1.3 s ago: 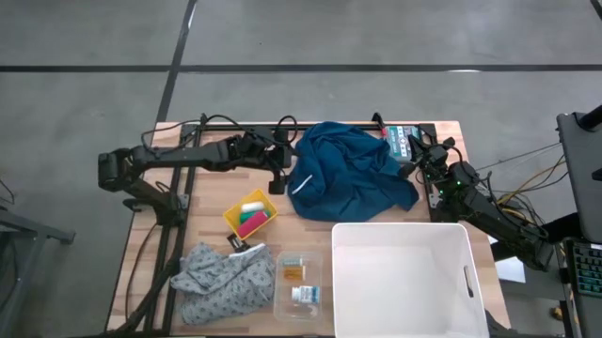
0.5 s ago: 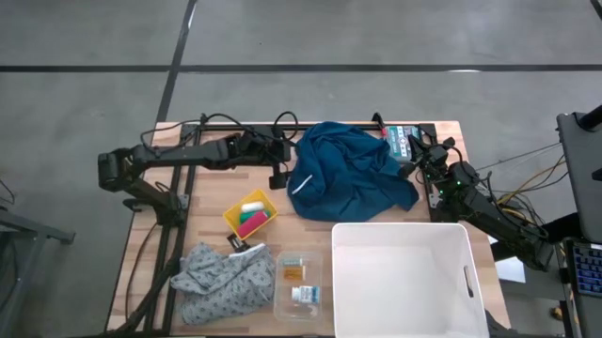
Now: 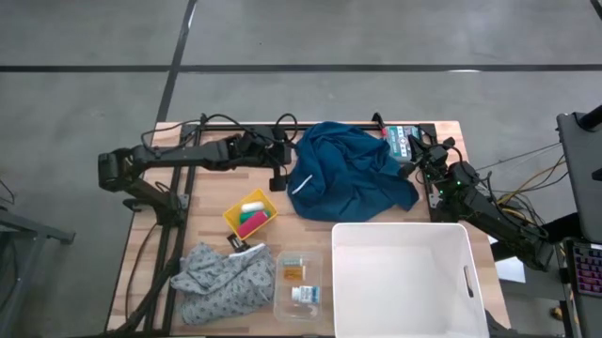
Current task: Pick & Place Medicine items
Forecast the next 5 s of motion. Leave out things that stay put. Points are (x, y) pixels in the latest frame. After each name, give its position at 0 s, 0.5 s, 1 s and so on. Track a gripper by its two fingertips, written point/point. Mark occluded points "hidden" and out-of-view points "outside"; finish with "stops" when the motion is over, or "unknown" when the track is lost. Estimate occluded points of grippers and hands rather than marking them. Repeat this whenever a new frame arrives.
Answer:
robot's left gripper: (300, 149)/(301, 174) (302, 150)/(301, 175) (306, 152)/(304, 178) (313, 150)/(311, 175) (327, 151)/(324, 173) (330, 149)/(327, 171) (328, 150)/(326, 172) (321, 154)/(319, 175) (321, 161)/(318, 181) (318, 166)/(315, 186) (314, 168)/(313, 187)

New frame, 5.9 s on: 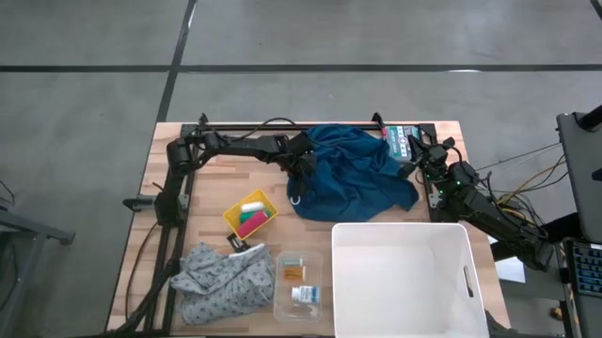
dark teal hoodie: (349, 174) (349, 174) (349, 174) (349, 174) (349, 174) (345, 172) (326, 171) (309, 167) (306, 164) (311, 167) (315, 172)
robot's left gripper: (308, 172)/(308, 191) (307, 173)/(308, 191) (307, 178)/(307, 185) (307, 182)/(307, 182) (310, 177)/(310, 177) (296, 161)/(296, 162) (274, 148)/(274, 148) (255, 136)/(255, 137) (261, 129)/(262, 129) (292, 132)/(292, 133) (326, 155)/(326, 155)

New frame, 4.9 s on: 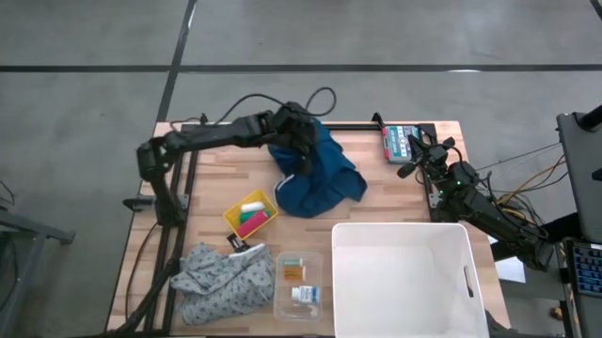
robot's left gripper: (321, 149)/(321, 149) (332, 167)/(332, 168) (330, 169)/(330, 172) (330, 164)/(329, 180) (330, 164)/(329, 184) (326, 161)/(325, 182) (324, 164)/(321, 186) (335, 152)/(332, 174) (325, 162)/(324, 182) (319, 173)/(319, 192) (317, 179)/(316, 198)

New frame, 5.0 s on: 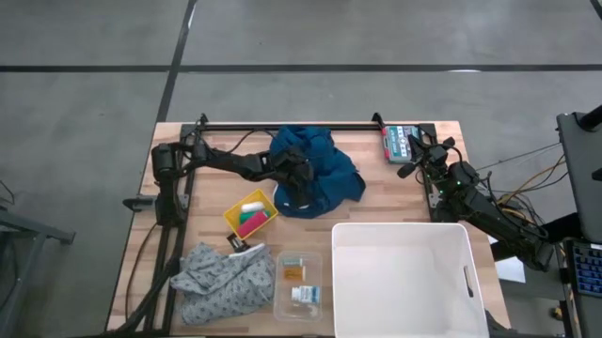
dark teal hoodie: (314, 173) (314, 173) (318, 172) (319, 172) (319, 172) (317, 171) (309, 168) (313, 161) (317, 154) (322, 149) (326, 146)
robot's left gripper: (317, 179)/(316, 198) (312, 181)/(312, 199) (316, 185)/(316, 202) (314, 185)/(315, 199) (314, 189)/(314, 191) (313, 189)/(313, 189) (307, 178)/(307, 179) (306, 153)/(306, 154) (305, 141)/(305, 142) (310, 136)/(310, 137) (314, 133)/(314, 134)

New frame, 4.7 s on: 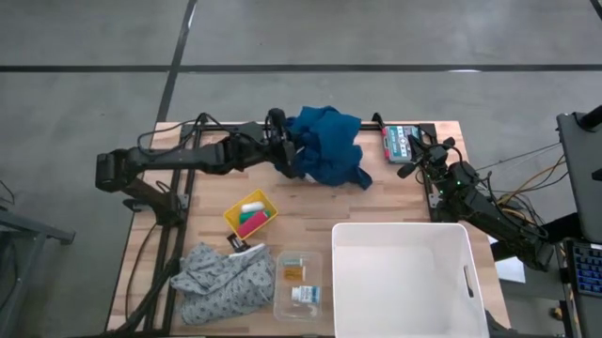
dark teal hoodie: (324, 147) (327, 145) (334, 134) (329, 125) (339, 107) (341, 112) (345, 158) (367, 205) (397, 244) (386, 248) (377, 249)
robot's left gripper: (311, 134)/(311, 135) (313, 132)/(314, 133) (310, 113)/(311, 114) (295, 93)/(296, 96) (308, 73)/(310, 76) (301, 67)/(303, 70) (304, 112)/(305, 116) (367, 175)/(367, 178) (407, 228)/(406, 231) (391, 249)/(390, 251) (378, 253)/(376, 255)

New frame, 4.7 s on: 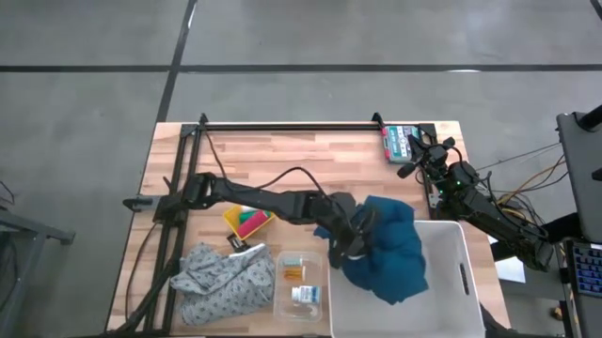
dark teal hoodie: (378, 247) (377, 250) (375, 252) (376, 256) stops
robot's left gripper: (382, 252)/(380, 254) (379, 252)/(375, 256) (382, 250)/(370, 263) (385, 248)/(368, 265) (393, 233)/(378, 256) (345, 188)/(334, 213) (303, 185)/(295, 208) (298, 192)/(294, 216) (300, 208)/(298, 231) (312, 213)/(311, 237) (316, 218)/(313, 242)

